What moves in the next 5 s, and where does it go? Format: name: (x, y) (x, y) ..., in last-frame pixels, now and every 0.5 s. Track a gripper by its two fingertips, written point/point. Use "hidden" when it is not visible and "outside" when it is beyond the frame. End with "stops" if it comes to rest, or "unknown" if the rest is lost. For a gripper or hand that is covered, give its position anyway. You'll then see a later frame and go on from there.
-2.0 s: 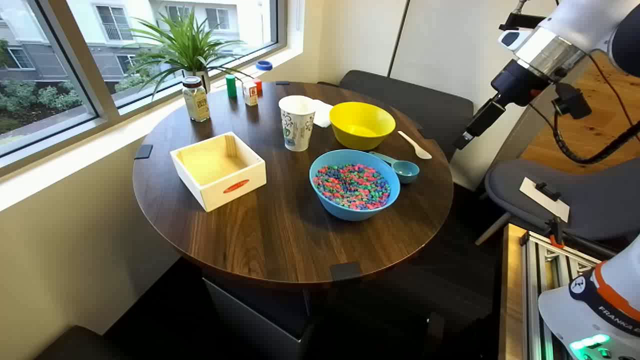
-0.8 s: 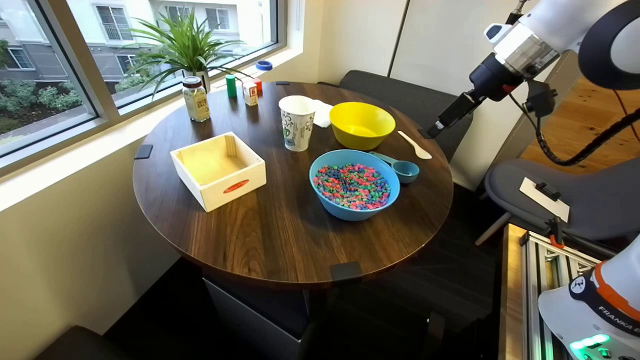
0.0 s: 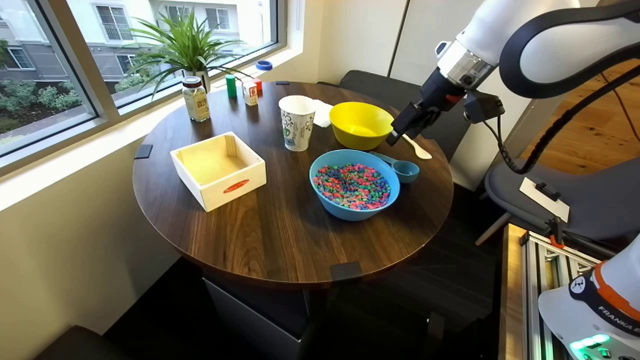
teal measuring scoop: (399, 168) (399, 168) (399, 168) (400, 168) (401, 169) (402, 170) (408, 164) (411, 147) (393, 136) (370, 137) (362, 139)
gripper: (409, 137)/(390, 144) (402, 150)/(380, 157) (396, 148)/(374, 157) (388, 154)/(372, 161) (380, 159)/(374, 161) (378, 161)/(372, 164) (388, 155)/(382, 159) (391, 137)/(386, 142) (371, 115)/(364, 119) (347, 121)/(340, 125) (344, 122)/(337, 126)

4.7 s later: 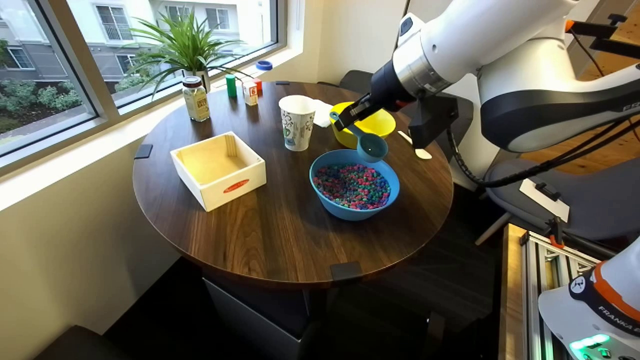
teal measuring scoop: (364, 141) (360, 137) (353, 142) (345, 148) (338, 155) (331, 162) (328, 165) (330, 167) (332, 168) stops
gripper: (345, 123)/(338, 127) (339, 118)/(332, 123) (330, 116)/(323, 121) (325, 124)/(317, 130) (319, 130)/(311, 137) (312, 138)/(304, 146) (310, 139)/(302, 147) stops

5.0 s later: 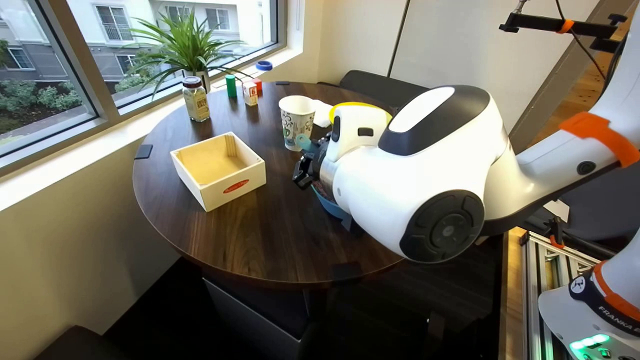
teal measuring scoop: (331, 173) (330, 172) (329, 171) (327, 169) (325, 168) (324, 165) (320, 164) (320, 168) (323, 173) (322, 172) (318, 172)
gripper: (312, 143)/(304, 152) (308, 144)/(300, 152) (310, 143)/(301, 150) (311, 142)/(301, 150) (311, 143)/(301, 150) (311, 143)/(301, 149) (307, 140)/(297, 146) (301, 134)/(291, 141) (306, 146)/(297, 155) stops

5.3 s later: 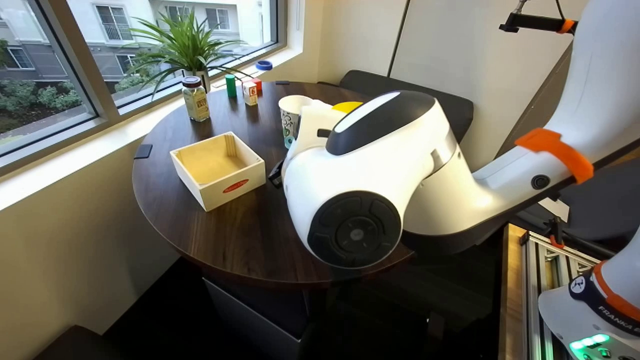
teal measuring scoop: (315, 171) (312, 170) (309, 169) (303, 171) (299, 174) (300, 176) (300, 178) (298, 178) (296, 176) (297, 170) (309, 169)
gripper: (300, 146)/(291, 153) (299, 146)/(289, 152) (299, 146)/(288, 151) (290, 150)/(280, 155) (284, 148)/(274, 155) (282, 151)/(272, 159) (283, 152)/(273, 160) (281, 153)/(271, 160) (281, 151)/(271, 158) (280, 139)/(269, 147) (298, 131)/(288, 141)

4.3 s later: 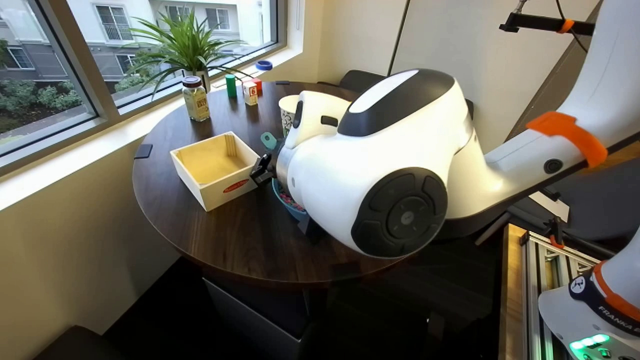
teal measuring scoop: (293, 171) (305, 169) (317, 168) (320, 167) (315, 169) (314, 172) (313, 171) (311, 170) (305, 169) (295, 168) (286, 171)
gripper: (278, 144)/(268, 151) (290, 135)/(280, 144) (307, 133)/(299, 143) (308, 140)/(300, 149) (300, 141)/(291, 150) (301, 142)/(292, 150) (303, 141)/(293, 148) (304, 141)/(293, 146) (302, 141)/(291, 145) (293, 141)/(281, 145) (281, 144)/(269, 147)

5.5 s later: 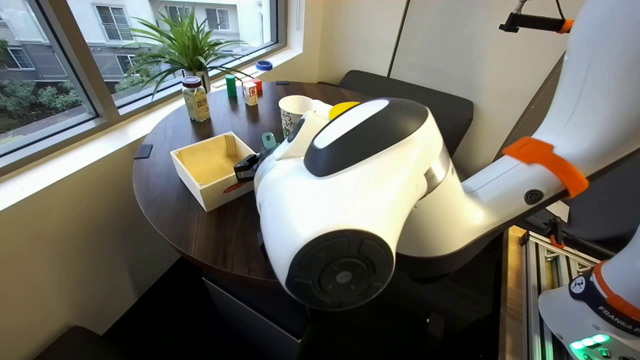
teal measuring scoop: (283, 174) (280, 177) (283, 172) (306, 158) (335, 132) (348, 123) (368, 101) (388, 79) (405, 58) (401, 45) (397, 40)
gripper: (276, 147)/(264, 150) (274, 148)/(261, 151) (277, 141)/(265, 144) (295, 128)/(283, 131) (328, 98)/(317, 100) (337, 95)/(325, 97) (346, 84)/(335, 86) (396, 44)/(385, 46) (408, 28)/(396, 31) (400, 17)/(388, 20) (393, 8)/(381, 12)

